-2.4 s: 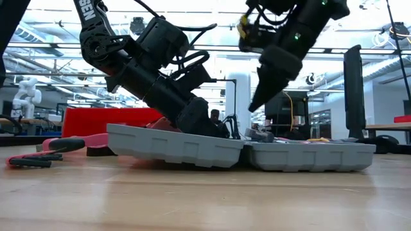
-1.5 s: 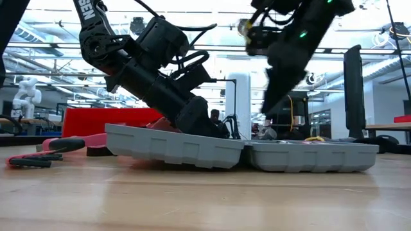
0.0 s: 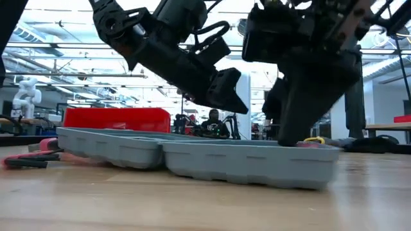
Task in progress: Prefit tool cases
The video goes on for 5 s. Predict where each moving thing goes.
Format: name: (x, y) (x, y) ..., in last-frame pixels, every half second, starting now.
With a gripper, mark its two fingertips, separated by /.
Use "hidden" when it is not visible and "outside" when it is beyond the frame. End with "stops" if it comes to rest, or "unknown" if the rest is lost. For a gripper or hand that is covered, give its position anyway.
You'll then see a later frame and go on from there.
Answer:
gray plastic tool case: (205, 158) (245, 155) (278, 153) (284, 153) (286, 153) (286, 153) (286, 153) (286, 153) (285, 153) (294, 152) (296, 152)
pink-handled screwdriver: (302, 146) (324, 144) (343, 143) (348, 143) (350, 143) (350, 143) (350, 143) (351, 140) (355, 132) (338, 134) (328, 135)
pink and black pliers: (67, 144) (72, 143) (76, 143) stops
robot's left gripper: (236, 108)/(246, 109) (227, 107)/(235, 110) (232, 112)/(240, 117) (239, 132)/(244, 138) (240, 139)/(246, 146) stops
robot's right gripper: (289, 143)/(289, 143) (328, 150)/(328, 150) (307, 89)/(307, 89) (299, 120)/(300, 120) (302, 137)/(309, 137) (311, 139)/(318, 138) (306, 139)/(313, 138) (309, 155)/(315, 152) (307, 166)/(312, 163) (275, 123)/(275, 123) (286, 96)/(286, 96)

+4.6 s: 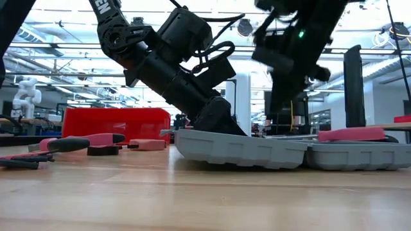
gray plastic tool case: (296, 152) (296, 152) (297, 152) (297, 152) (297, 151) (295, 150) (288, 148) (286, 150) (284, 149) (278, 152) (272, 155)
pink-handled screwdriver: (334, 135) (326, 135) (326, 135) (326, 135) (333, 126) (345, 109) hidden hidden hidden hidden hidden
robot's left gripper: (239, 142)/(244, 148) (239, 142)/(244, 148) (240, 141)/(245, 148) (240, 142)/(245, 148) (239, 142)/(245, 149) (238, 143)/(243, 151) (234, 149)/(235, 159) (237, 147)/(236, 159) (238, 147)/(238, 157) (238, 146)/(239, 155) (241, 142)/(244, 150)
robot's right gripper: (273, 109)/(273, 109) (291, 97)/(291, 97) (304, 114)/(301, 113) (302, 142)/(299, 140) (293, 136)/(293, 136) (313, 118)/(313, 118) (303, 136)/(304, 134) (301, 119)/(302, 120) (308, 115)/(312, 120) (316, 152)/(322, 154) (311, 165)/(319, 167)

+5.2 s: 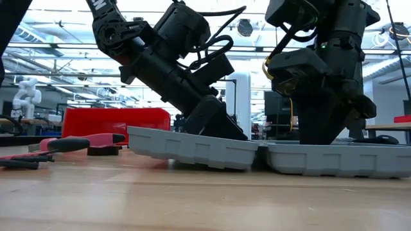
gray plastic tool case: (271, 155) (275, 155) (292, 151) (295, 151) (297, 153) (297, 156) (297, 158) (298, 158) (293, 156) (299, 158) (307, 162)
robot's right gripper: (312, 171)/(320, 172) (307, 169)/(307, 169) (300, 137)/(300, 137) (310, 137)/(312, 136) (316, 172)/(319, 165) (314, 162)/(315, 160) (311, 108)/(311, 108) (313, 144)/(318, 142) (316, 157)/(321, 155) (306, 127)/(306, 127) (311, 112)/(312, 112)

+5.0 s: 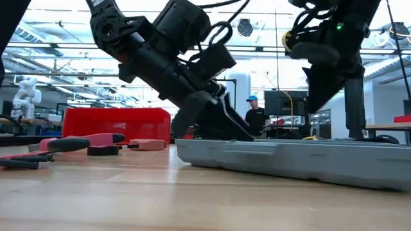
gray plastic tool case: (307, 162) (286, 160) (258, 162) (249, 162) (251, 162) (261, 161) (289, 161) (309, 163) (311, 165) (307, 165) (281, 163)
robot's left gripper: (249, 141)/(247, 150) (247, 89)/(246, 89) (242, 121)/(246, 122) (239, 129)/(244, 130) (247, 137)/(254, 139) (255, 162)/(265, 163) (255, 162)/(264, 164) (260, 157)/(269, 159) (257, 159)/(265, 163) stops
robot's right gripper: (311, 112)/(312, 112) (319, 129)/(320, 129) (340, 158)/(340, 158) (338, 151)/(338, 151) (298, 120)/(298, 120) (285, 131)/(285, 131) (292, 144)/(292, 144) (302, 107)/(302, 107) (313, 132)/(313, 132) (319, 149)/(319, 149) (328, 161)/(328, 161)

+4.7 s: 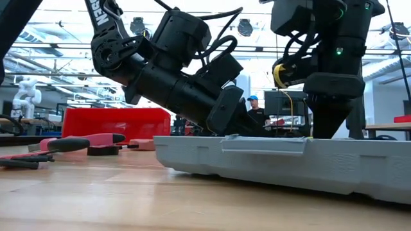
gray plastic tool case: (304, 165) (265, 162) (249, 158) (242, 157) (234, 156) (227, 155) (202, 153) (201, 153) (202, 153) (201, 153) (206, 153)
pink and black pliers: (76, 143) (76, 143) (76, 143) (76, 143) (76, 143) (76, 143) (65, 144) stops
small pink tool: hidden hidden hidden hidden hidden hidden (239, 143) (244, 140) (247, 140) (246, 141) hidden
robot's left gripper: (257, 159)/(265, 163) (252, 157)/(262, 161) (249, 161)/(258, 166) (246, 123)/(253, 126) (215, 136)/(215, 136) (217, 170)/(217, 170) (218, 170)/(218, 170) (220, 170)/(220, 170) (223, 142)/(223, 142) (226, 141)/(226, 141) (230, 159)/(230, 159)
robot's right gripper: (320, 151)/(320, 151) (315, 159)/(315, 159) (297, 165)/(297, 165) (292, 165)/(292, 165) (288, 165)/(288, 165) (277, 162)/(277, 162) (251, 150)/(251, 150) (240, 137)/(240, 137) (239, 121)/(239, 121) (259, 138)/(259, 138) (259, 148)/(259, 148)

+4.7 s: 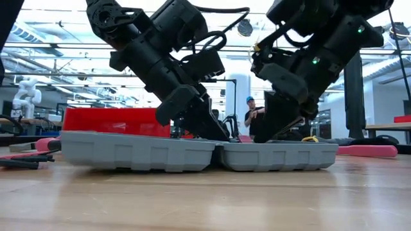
gray plastic tool case: (201, 153) (209, 153) (218, 153) (222, 153) (221, 151) (225, 151) (205, 150) (209, 151) (209, 151) (206, 151) (204, 151)
robot's left gripper: (226, 144)/(226, 144) (229, 161)/(229, 161) (229, 162)/(229, 162) (233, 149)/(233, 149) (232, 149)/(232, 149) (232, 159)/(232, 159) (234, 158)/(234, 158) (241, 150)/(241, 150) stops
robot's right gripper: (259, 141)/(259, 141) (253, 150)/(253, 150) (248, 110)/(248, 110) (265, 131)/(265, 131) (290, 140)/(290, 140) (298, 155)/(298, 155) (261, 153)/(261, 153) (253, 112)/(254, 113) (263, 142)/(263, 146) (257, 158)/(259, 162) (256, 152)/(256, 152)

